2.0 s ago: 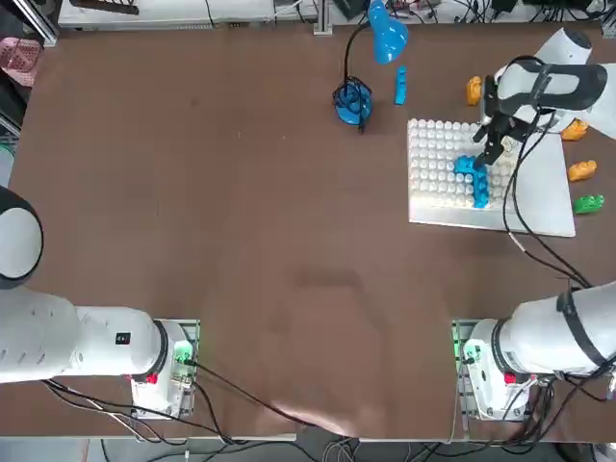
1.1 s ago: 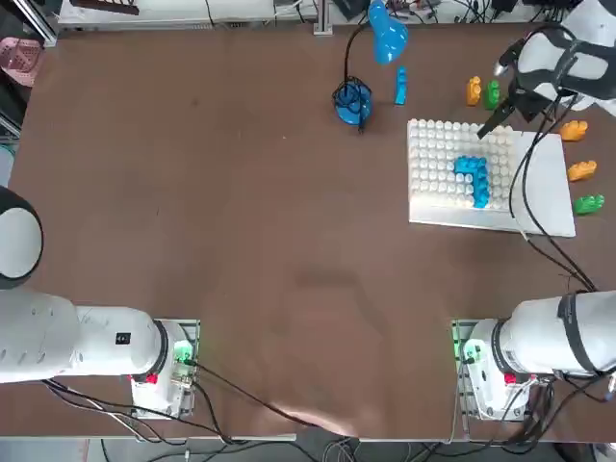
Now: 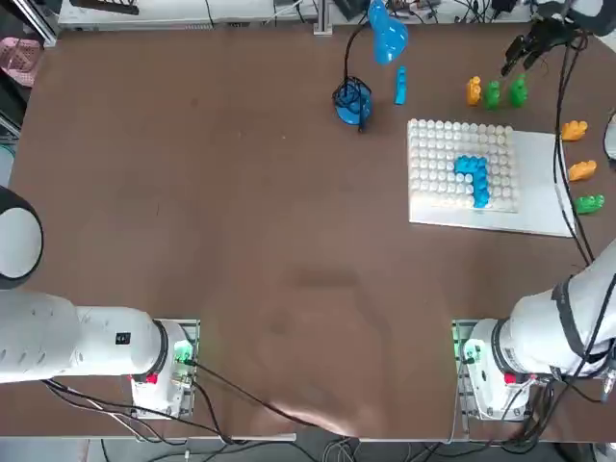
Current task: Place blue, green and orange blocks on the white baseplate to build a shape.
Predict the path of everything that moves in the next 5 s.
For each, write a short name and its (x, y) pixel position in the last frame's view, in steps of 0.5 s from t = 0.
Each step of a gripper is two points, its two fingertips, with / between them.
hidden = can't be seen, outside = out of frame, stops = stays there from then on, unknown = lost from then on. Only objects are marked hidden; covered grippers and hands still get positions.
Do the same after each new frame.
green block: (492, 94) (492, 94) (492, 94) (492, 94) (492, 94) (494, 95) (495, 95) (497, 88) (494, 80) (480, 94) (466, 134)
right gripper: (503, 74)/(526, 67) (499, 71)/(522, 65) (496, 74)/(520, 73) (490, 82)/(513, 83) (487, 88)/(508, 89) (487, 92)/(507, 91) (486, 96)/(505, 94) (488, 88)/(505, 85) (485, 80)/(502, 77) (471, 94)/(488, 91) (457, 133)/(475, 130)

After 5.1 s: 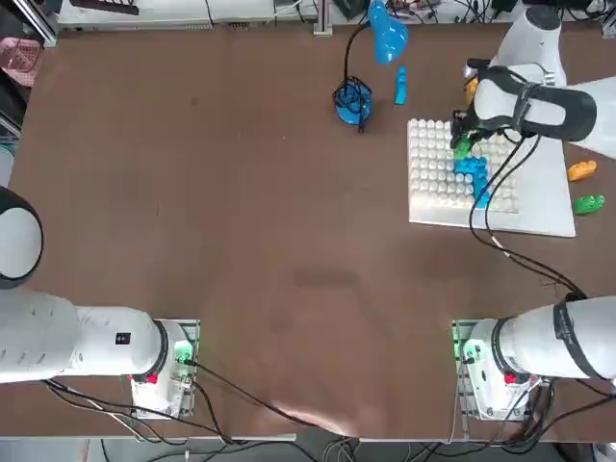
green block: (463, 145) (464, 168) (465, 172) (465, 175) (466, 177) (468, 178) (469, 179) (468, 184) (467, 185) (464, 180) (465, 180)
right gripper: (453, 145)/(472, 142) (454, 168)/(473, 166) (455, 172)/(474, 169) (456, 175)/(475, 172) (457, 177)/(476, 174) (458, 178)/(477, 175) (460, 179)/(479, 176) (459, 184)/(478, 180) (457, 186)/(476, 182) (455, 181)/(474, 177) (455, 181)/(475, 177)

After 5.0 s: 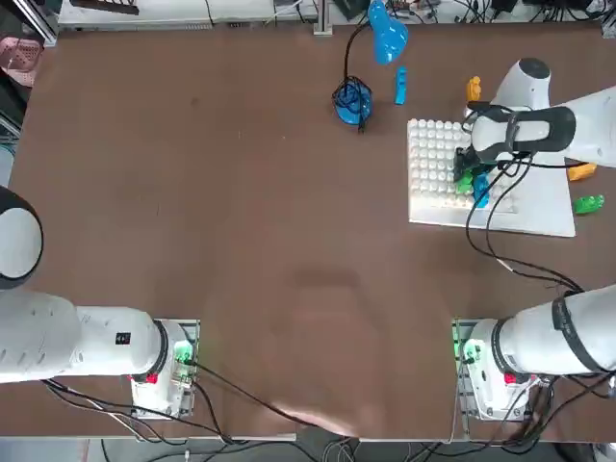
right gripper: (455, 181)/(475, 177) (457, 182)/(475, 177) (457, 182)/(475, 177) (456, 182)/(475, 177) (455, 183)/(474, 178) (454, 183)/(474, 178) (453, 182)/(474, 178) (450, 177)/(474, 176) (449, 173)/(474, 174) (454, 161)/(478, 163) (462, 128)/(486, 131)

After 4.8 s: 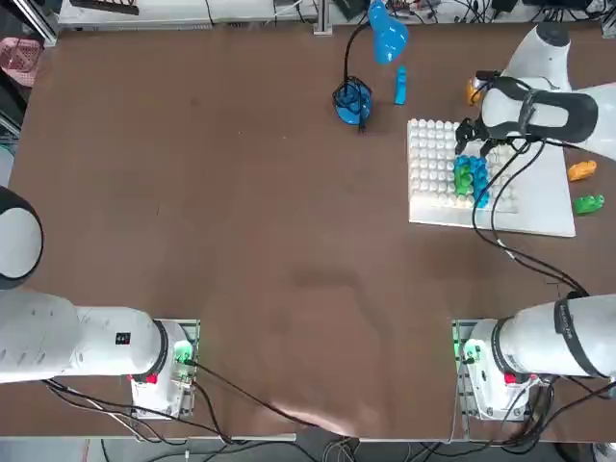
orange block: (474, 90) (474, 90) (474, 90) (474, 90) (474, 90) (474, 90) (474, 90) (473, 91) (473, 91) (475, 91) (470, 78)
right gripper: (457, 152)/(482, 154) (466, 104)/(490, 108) (466, 89)/(489, 93) (466, 74)/(488, 78) (462, 82)/(484, 85) (462, 85)/(482, 88) (463, 85)/(482, 88) (465, 87)/(481, 88) (466, 88)/(480, 88) (468, 90)/(482, 88) (462, 76)/(477, 72)

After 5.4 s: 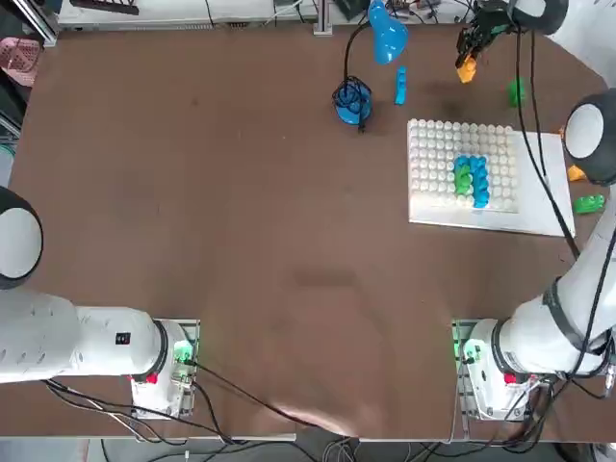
orange block: (467, 68) (454, 82) (442, 101) (439, 124) (442, 145) (445, 163) stops
right gripper: (458, 65)/(474, 61) (446, 83)/(459, 73) (435, 105)/(447, 90) (436, 132)/(444, 114) (441, 154)/(446, 136) (444, 171)/(448, 153) stops

